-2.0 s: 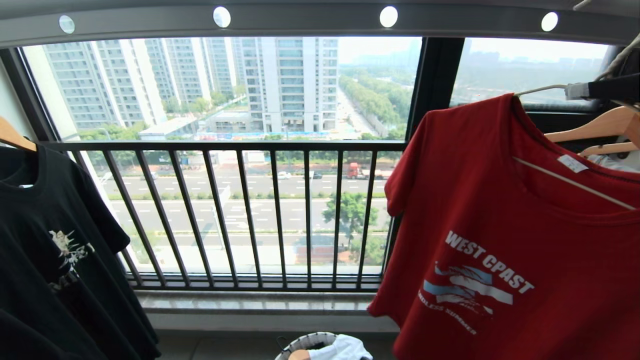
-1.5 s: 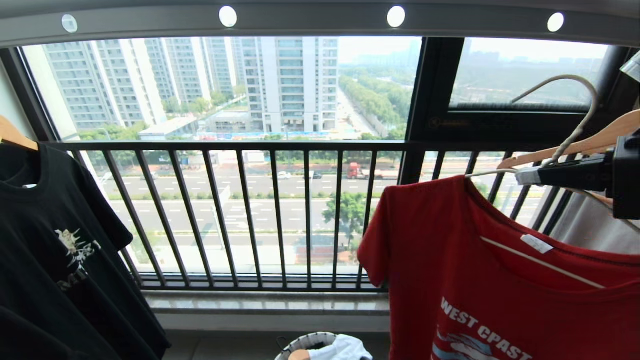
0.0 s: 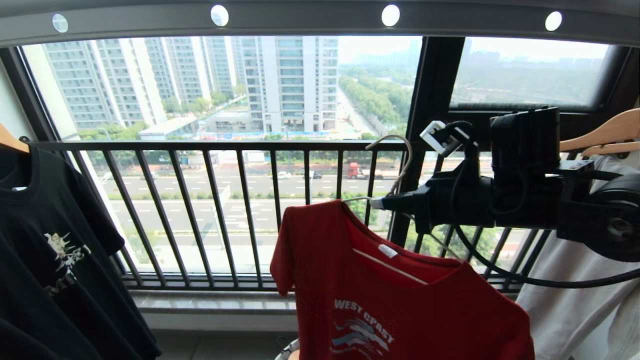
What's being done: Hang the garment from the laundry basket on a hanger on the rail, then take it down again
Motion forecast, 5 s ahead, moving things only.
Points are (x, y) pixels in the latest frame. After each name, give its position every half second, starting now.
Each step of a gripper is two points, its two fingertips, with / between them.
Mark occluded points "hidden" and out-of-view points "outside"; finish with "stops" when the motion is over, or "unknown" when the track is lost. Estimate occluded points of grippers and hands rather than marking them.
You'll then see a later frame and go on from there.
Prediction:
red printed T-shirt: (390, 300) (388, 304) (382, 305) (358, 297) (350, 296) (341, 298) (335, 300) (333, 299) (334, 297) (329, 293) (325, 290)
white wire hanger: (390, 230) (384, 236) (377, 238) (357, 228) (348, 227) (340, 231) (335, 234) (335, 233) (335, 229) stops
robot's left gripper: outside outside outside (85, 272)/(87, 273) (221, 251)/(222, 252) (265, 232)/(280, 237) (266, 234)/(299, 243) (257, 222)/(294, 230) (271, 219)/(273, 219) (246, 203)/(248, 203) (236, 200)/(237, 199)
robot's right gripper: (374, 204)/(375, 204) (368, 214)/(369, 213) (364, 219)/(365, 218) (344, 206)/(345, 206) (333, 205)/(334, 205) (326, 213)/(327, 213) (319, 218)/(321, 217) (319, 217)/(320, 217) (322, 213)/(323, 212) (325, 211)/(327, 210) (329, 210)/(330, 209)

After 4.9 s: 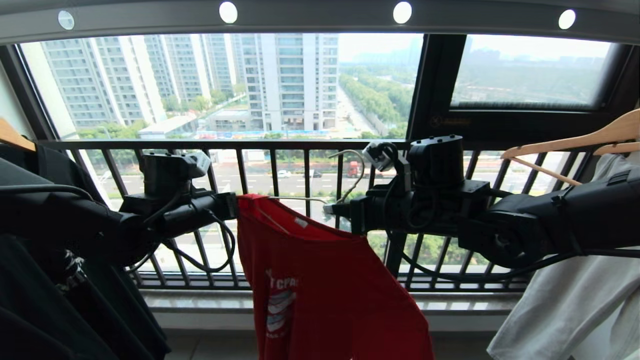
red printed T-shirt: (325, 290) (325, 290) (314, 288) (309, 292) (305, 297) (292, 303) (275, 305) (287, 312) (295, 321) (298, 328) (298, 331)
white wire hanger: (332, 226) (329, 229) (321, 236) (313, 242) (307, 239) (312, 213) (320, 205) (330, 195) (336, 186) (341, 179) (344, 177)
robot's left gripper: (235, 200)/(237, 200) (242, 201)/(243, 201) (239, 191)/(240, 191) (240, 194)/(241, 194) (247, 206)/(248, 205) (268, 216)/(269, 215) (273, 219)/(275, 219) (274, 238)/(275, 238) (284, 257)/(285, 257) (297, 270)/(298, 271) (295, 275)/(296, 276)
robot's right gripper: (328, 210)/(330, 209) (329, 211)/(330, 210) (320, 223)/(322, 222) (314, 234)/(315, 234) (313, 230)/(315, 229) (314, 194)/(316, 194) (319, 191)/(320, 191) (335, 183)/(336, 182) (340, 171)/(341, 171) (344, 166)/(346, 166) (346, 164)/(347, 164)

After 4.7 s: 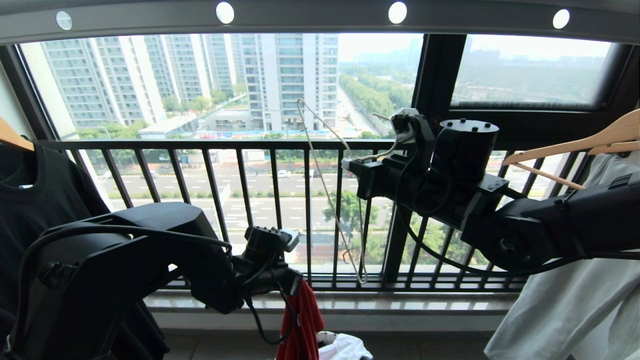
red printed T-shirt: (300, 328) (297, 334) (299, 343) (298, 354) stops
white wire hanger: (343, 178) (344, 177) (344, 177) (344, 178) (340, 186) (348, 201) (380, 202) (439, 188) (493, 157) (520, 126) (517, 122)
robot's left gripper: (297, 270)/(299, 271) (292, 282)/(293, 282) (283, 274)/(295, 280) (271, 271)/(296, 282) (271, 276)/(273, 277) (268, 254)/(269, 254) (260, 233)/(262, 233) (244, 204)/(246, 205) (228, 188)/(230, 189) (206, 172)/(208, 173) (197, 165)/(199, 166)
robot's right gripper: (345, 165)/(347, 164) (346, 164)/(347, 164) (346, 164)/(347, 164) (346, 164)/(348, 164) (342, 174)/(344, 174) (347, 189)/(349, 189) (378, 187)/(379, 186) (437, 172)/(439, 172) (505, 129)/(507, 129) (524, 101)/(526, 101) (513, 100)/(515, 100)

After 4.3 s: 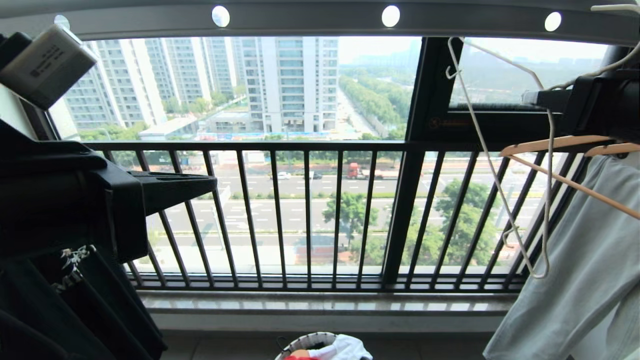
white wire hanger: (521, 127) (518, 123) (515, 119) (517, 123) (519, 129) (520, 131) (532, 131) (541, 137) (537, 136) (529, 136) (514, 139)
robot's left gripper: (212, 177)/(214, 178) (199, 166)/(201, 167) (197, 165)/(199, 166) (196, 164)/(198, 165) (194, 163)/(196, 164) stops
robot's right gripper: (525, 104)/(527, 104) (515, 103)/(517, 103) (511, 96)/(513, 95) (510, 99)/(512, 99) (508, 108)/(510, 108) (507, 114)/(509, 113) (516, 107)/(518, 106) (521, 115)/(523, 114) (515, 115)/(517, 114) (508, 117)/(510, 116) (504, 124)/(506, 123)

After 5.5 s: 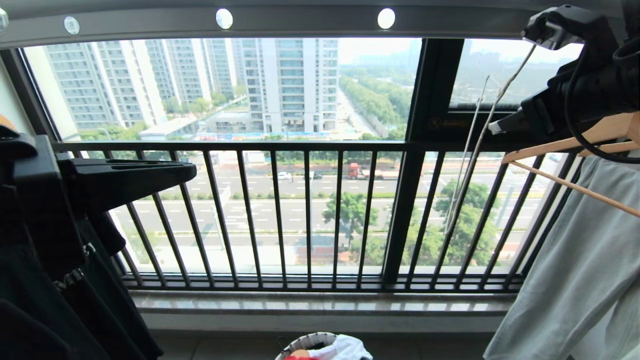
white wire hanger: (484, 140) (477, 135) (492, 138) (511, 142) (530, 155) (545, 167) (513, 153) (547, 161) (517, 151) (546, 157) (527, 151)
robot's left gripper: (191, 163)/(192, 164) (191, 164)/(193, 165) (192, 165)/(194, 166) (190, 164)/(192, 165) (190, 166)/(192, 167) (170, 188)/(171, 189) outside outside outside outside outside
robot's right gripper: (493, 130)/(518, 116) (487, 126)/(529, 107) (501, 114)/(553, 93) (538, 115)/(598, 91) (638, 129)/outside outside outside outside outside outside outside

